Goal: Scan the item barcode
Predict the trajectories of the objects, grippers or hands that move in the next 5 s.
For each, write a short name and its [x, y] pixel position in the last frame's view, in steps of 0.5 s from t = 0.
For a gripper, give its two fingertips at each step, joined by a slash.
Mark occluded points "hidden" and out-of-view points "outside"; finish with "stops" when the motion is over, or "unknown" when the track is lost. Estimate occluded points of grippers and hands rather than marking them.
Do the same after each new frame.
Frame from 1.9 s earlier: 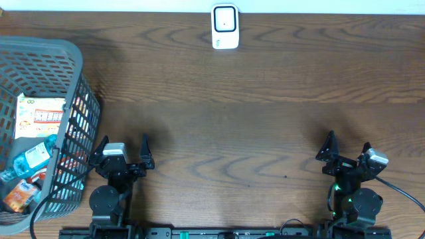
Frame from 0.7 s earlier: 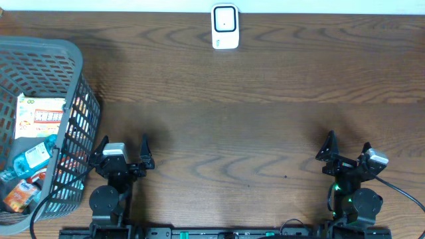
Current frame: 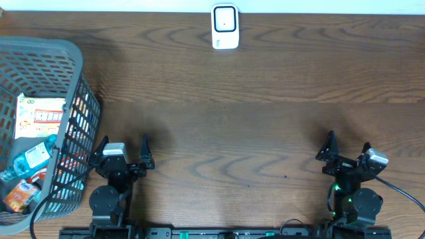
robot's left gripper: [108, 137]/[143, 135] [108, 137]/[143, 135] [108, 137]/[143, 135] [108, 137]/[143, 135] [108, 137]/[143, 135] [112, 136]/[147, 135] [120, 121]/[158, 130] [130, 93]/[165, 95] [108, 67]/[144, 57] [22, 124]/[35, 84] [48, 181]/[50, 147]

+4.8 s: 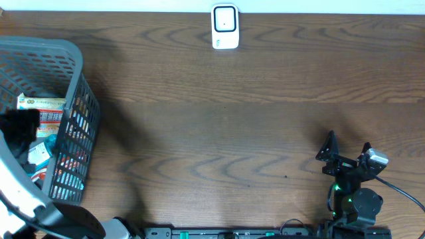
light teal wipes packet: [52, 189] hidden hidden hidden [16, 135] [126, 64] [199, 119] [213, 123] stops
robot's left gripper: [32, 164]/[36, 127] [55, 193]/[53, 161] [62, 198]/[59, 175] [56, 188]/[56, 186] outside [132, 64]/[135, 63] [200, 117]/[203, 117] [195, 122]/[223, 127] [129, 63]/[169, 56] [12, 141]/[16, 98] [53, 172]/[55, 139]

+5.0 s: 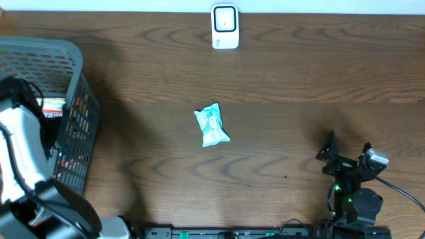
red snack bar: [52, 170] hidden hidden hidden [113, 58] [147, 85] [168, 108] hidden hidden hidden hidden
robot's left gripper: [53, 172]/[55, 139] [69, 176]/[75, 146] [73, 170]/[74, 168] [34, 151]/[34, 149] [76, 74]/[78, 73] [167, 106]/[169, 106] [179, 120]/[180, 119] [164, 135]/[192, 126] [164, 135]/[192, 126] [157, 128]/[187, 117] [151, 131]/[182, 121]

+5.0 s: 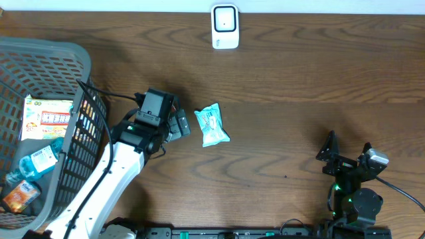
blue mouthwash bottle: [37, 162] [37, 162] [37, 162] [37, 162] [37, 162] [37, 159] [33, 152] [26, 143] [38, 126] [80, 97] [117, 83]
robot's left gripper: [151, 131]/[182, 121] [115, 122]/[153, 109] [56, 122]/[97, 96] outside/[6, 118] [29, 167]/[27, 131] [44, 167]/[44, 136] [52, 167]/[51, 147] [45, 166]/[44, 144] [31, 131]/[31, 106] [98, 106]/[107, 86] [130, 97]/[144, 80]

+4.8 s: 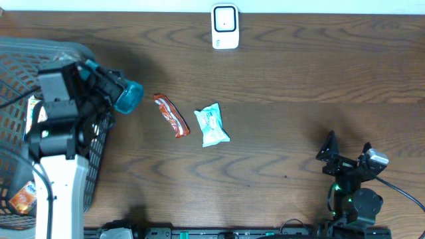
blue mouthwash bottle: [104, 80] [138, 88] [172, 96] [206, 104] [239, 115] [246, 121] stops
robot's left gripper: [109, 92]/[122, 73] [154, 101]/[170, 87] [166, 103]/[185, 92] [199, 113]/[219, 108] [232, 121]/[255, 122] [228, 124]/[256, 124] [213, 117]/[243, 116] [193, 102]/[224, 97] [167, 84]/[201, 77] [74, 56]/[117, 38] [3, 114]/[28, 74]

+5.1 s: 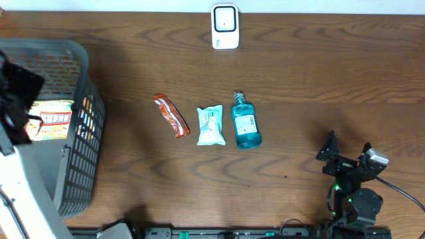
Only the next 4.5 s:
pale yellow snack bag: [53, 120] [53, 120] [53, 120] [53, 108] [49, 67] [78, 40] [160, 71] [243, 102] [277, 113] [278, 113]
robot's left gripper: outside/[17, 79] [29, 128]/[43, 95] [54, 136]/[66, 110] [62, 127]/[63, 125] outside [143, 13]/[145, 12] [256, 68]/[258, 68] [270, 117]/[272, 118] [261, 113]/[286, 114] [149, 44]/[189, 37]

